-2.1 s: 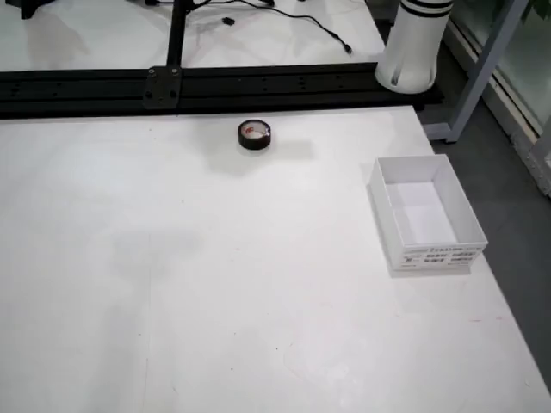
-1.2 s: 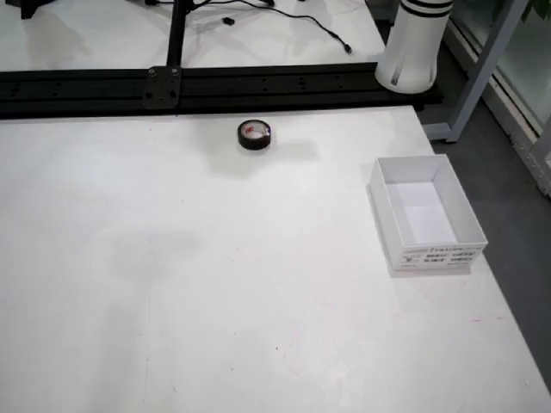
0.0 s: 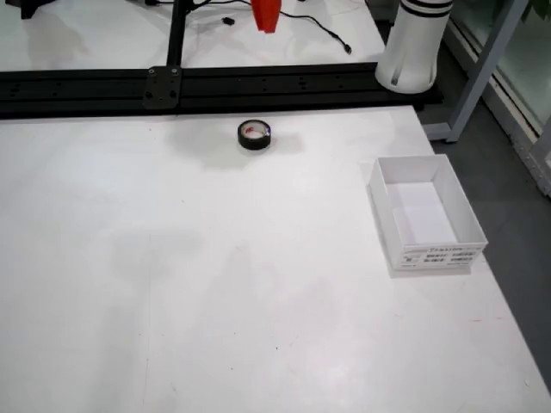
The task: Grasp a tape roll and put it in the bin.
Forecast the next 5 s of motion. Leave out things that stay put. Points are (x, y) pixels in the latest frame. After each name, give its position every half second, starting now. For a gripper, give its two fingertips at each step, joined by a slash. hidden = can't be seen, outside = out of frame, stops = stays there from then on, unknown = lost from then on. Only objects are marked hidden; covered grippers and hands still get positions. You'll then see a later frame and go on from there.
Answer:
black tape roll: (254, 135) (254, 135) (254, 135) (254, 135) (254, 135) (254, 135) (253, 136) (251, 141) (252, 133) (269, 114) (310, 111)
gripper with red fingers: (262, 29)/(269, 32) (258, 49)/(266, 53) (254, 68)/(262, 74) (253, 88)/(260, 95) (259, 111)/(266, 118) (256, 124)/(263, 132) (253, 136)/(260, 145) (254, 147)/(257, 152) (257, 138)/(259, 143) (276, 119)/(279, 122) (321, 114)/(326, 116)

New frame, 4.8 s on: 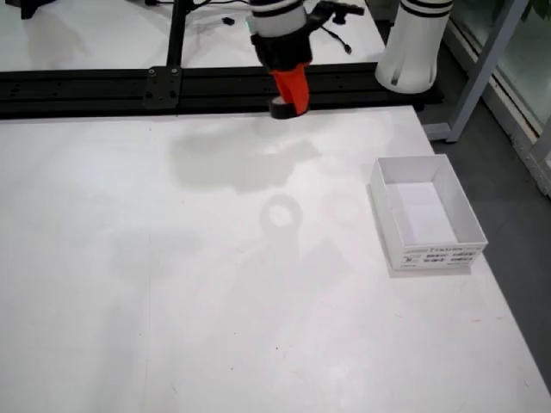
black tape roll: (288, 107) (343, 118) (399, 133) (428, 160) (426, 190) (419, 208) (415, 221) stops
gripper with red fingers: (297, 111)/(301, 114) (357, 119)/(363, 122) (414, 135)/(423, 136) (441, 163)/(452, 164) (437, 194)/(449, 195) (426, 207)/(442, 209) (415, 210)/(437, 213) (418, 176)/(432, 177) (424, 132)/(428, 132) (347, 54)/(351, 54) (287, 3)/(293, 3)

